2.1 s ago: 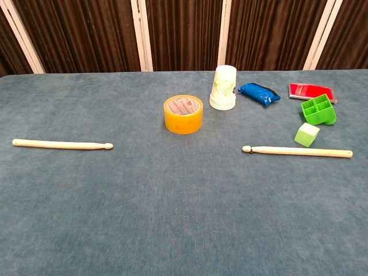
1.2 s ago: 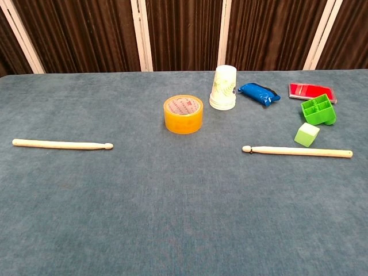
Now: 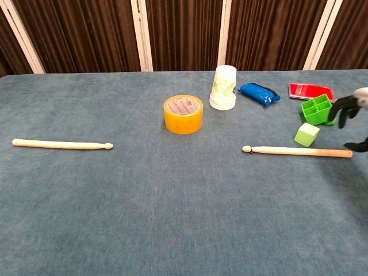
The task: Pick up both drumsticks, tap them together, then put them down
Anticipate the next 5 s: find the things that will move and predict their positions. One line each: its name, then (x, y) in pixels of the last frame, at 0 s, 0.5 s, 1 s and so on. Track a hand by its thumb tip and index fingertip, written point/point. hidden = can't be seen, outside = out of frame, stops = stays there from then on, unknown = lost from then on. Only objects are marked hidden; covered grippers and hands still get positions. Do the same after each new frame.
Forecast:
right robot hand: (345, 145)/(330, 120) (322, 156)/(311, 137) (318, 160)/(309, 143) (320, 159)/(312, 143) (317, 159)/(310, 143) (317, 161)/(312, 147) (316, 161)/(314, 150) (315, 162)/(313, 152) (313, 163)/(312, 153) (311, 163)/(311, 154) (309, 164)/(311, 155)

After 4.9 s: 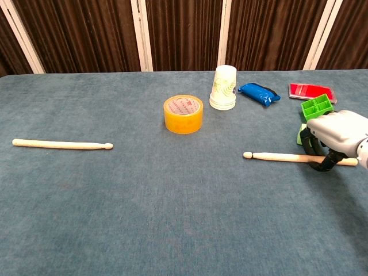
wooden drumstick with black band: (300, 158) (301, 159) (300, 158) (295, 146) (296, 102) (311, 32) hidden hidden hidden hidden hidden
left robot hand: outside outside outside outside outside outside outside (4, 141)/(12, 120) (25, 147)/(38, 132) (42, 152)/(50, 139) (40, 155)/(45, 144)
right robot hand: (309, 163)/(311, 155) (310, 164)/(311, 156) (308, 163)/(309, 154) (302, 154)/(303, 144) (305, 113)/(308, 102) (329, 42)/(334, 31) (351, 5)/(357, 0) outside outside outside outside

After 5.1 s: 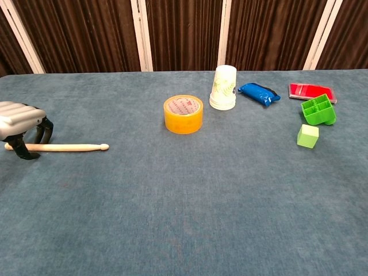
wooden drumstick with black band: hidden hidden hidden hidden hidden hidden hidden hidden hidden (292, 6) (232, 5)
plain wooden drumstick: (57, 148) (55, 149) (54, 150) (51, 150) (47, 149) (48, 144) (51, 131) (56, 98) (50, 47) (52, 37) (83, 40)
left robot hand: (39, 155)/(44, 144) (38, 156)/(43, 145) (39, 156)/(42, 147) (37, 155)/(39, 147) (34, 154)/(36, 146) (35, 149)/(37, 140) (41, 137)/(43, 128) (46, 109)/(44, 98) (45, 74)/(32, 66) (52, 63)/(39, 57) (81, 66)/(70, 59)
right robot hand: outside outside outside outside outside outside outside outside (338, 3)/(346, 0) (282, 2)/(294, 1) (232, 13)/(248, 5)

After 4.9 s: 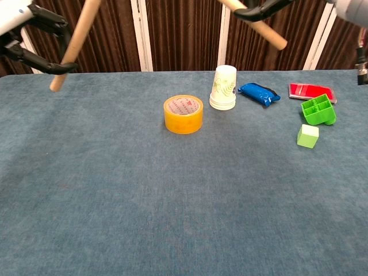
wooden drumstick with black band: (235, 5) (214, 7) (210, 6) (218, 4) (218, 4) (215, 6) (215, 6) (221, 4) (225, 5) (250, 26) (277, 65)
plain wooden drumstick: (78, 40) (118, 43) (139, 38) (149, 33) (159, 27) (160, 22) (161, 21) (162, 23) (157, 23) (110, 48) (53, 95)
left robot hand: (76, 66)/(65, 59) (113, 71)/(102, 65) (134, 65)/(123, 61) (145, 58)/(133, 53) (159, 48)/(145, 43) (161, 41)/(147, 35) (162, 40)/(148, 34) (165, 40)/(150, 34) (162, 39)/(147, 32) (107, 72)/(95, 63) (43, 117)/(34, 109)
right robot hand: (235, 13)/(251, 5) (215, 15)/(232, 7) (209, 12)/(226, 5) (214, 7)/(231, 0) (216, 9)/(232, 1) (213, 12)/(229, 4) (212, 11)/(228, 4) (210, 2)/(226, 0) (215, 5)/(231, 2) (256, 35)/(270, 26) (289, 76)/(298, 65)

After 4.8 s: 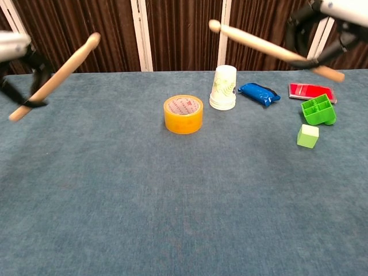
wooden drumstick with black band: (277, 51) (278, 86) (281, 114) (289, 114) (293, 113) (295, 114) (294, 119) (291, 137) (296, 148) (303, 147) (300, 155)
plain wooden drumstick: (56, 79) (49, 120) (47, 150) (52, 139) (54, 141) (57, 146) stops
left robot hand: (47, 103)/(35, 96) (39, 138)/(32, 129) (35, 162)/(32, 152) (40, 149)/(40, 141) (41, 150)/(43, 140) (38, 150)/(50, 129) (35, 111)/(52, 75) (22, 79)/(40, 37) (7, 78)/(28, 36) (2, 84)/(23, 43) (0, 87)/(17, 46)
right robot hand: (289, 63)/(300, 52) (291, 96)/(294, 84) (294, 122)/(292, 110) (300, 121)/(299, 110) (303, 121)/(302, 110) (305, 122)/(304, 111) (303, 126)/(303, 115) (299, 143)/(298, 132) (302, 154)/(302, 144) (307, 152)/(301, 141) (314, 149)/(298, 131)

